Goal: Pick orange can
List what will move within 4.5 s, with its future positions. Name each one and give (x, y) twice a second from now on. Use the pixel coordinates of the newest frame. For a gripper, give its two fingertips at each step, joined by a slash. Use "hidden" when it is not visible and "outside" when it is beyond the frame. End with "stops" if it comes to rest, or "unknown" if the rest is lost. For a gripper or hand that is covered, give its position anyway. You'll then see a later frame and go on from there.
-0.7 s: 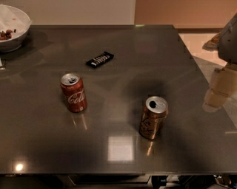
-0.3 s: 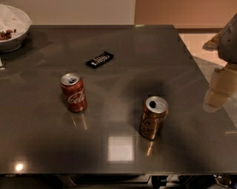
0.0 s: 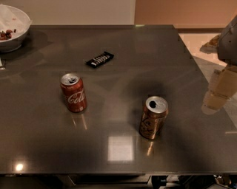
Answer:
orange can: (153, 118) (153, 118) (153, 118) (153, 118) (153, 118) (153, 117) (153, 116) (154, 112) (157, 98) (160, 86)
robot gripper: (201, 49)/(207, 111) (187, 60)/(197, 125) (176, 68)/(186, 133) (166, 75)/(175, 139) (156, 81)/(165, 144) (151, 88)/(158, 136) (147, 94)/(152, 129) (145, 95)/(148, 120) (149, 79)/(151, 103) (152, 68)/(153, 90)

